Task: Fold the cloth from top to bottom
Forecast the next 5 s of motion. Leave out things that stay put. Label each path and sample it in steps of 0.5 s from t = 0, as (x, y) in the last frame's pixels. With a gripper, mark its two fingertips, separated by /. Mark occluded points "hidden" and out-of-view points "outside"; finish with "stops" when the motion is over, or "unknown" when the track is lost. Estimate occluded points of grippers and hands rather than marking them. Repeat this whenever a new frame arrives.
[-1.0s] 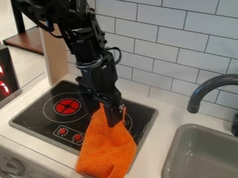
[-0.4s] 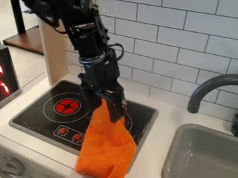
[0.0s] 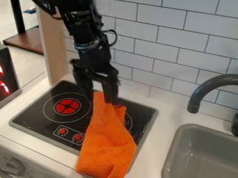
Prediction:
orange cloth: (107, 142) (107, 142) (107, 142) (107, 142) (107, 143) (110, 136) (109, 141) (106, 149) (107, 155) (106, 155) (102, 154)
black robot gripper: (88, 95)/(110, 104) (88, 90)/(110, 100) (92, 95)/(113, 105) (100, 103)/(107, 107) (103, 104)/(109, 107) (115, 90)/(122, 94) (115, 107)/(120, 110) (102, 136)/(107, 140) (94, 161)/(98, 165) (89, 166)/(93, 171) (82, 162)/(92, 171)

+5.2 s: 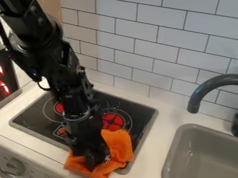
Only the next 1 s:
orange cloth: (101, 154) (97, 151) (97, 149)
black robot gripper: (80, 161)/(91, 171) (76, 151)/(96, 167) (85, 133)/(106, 148)

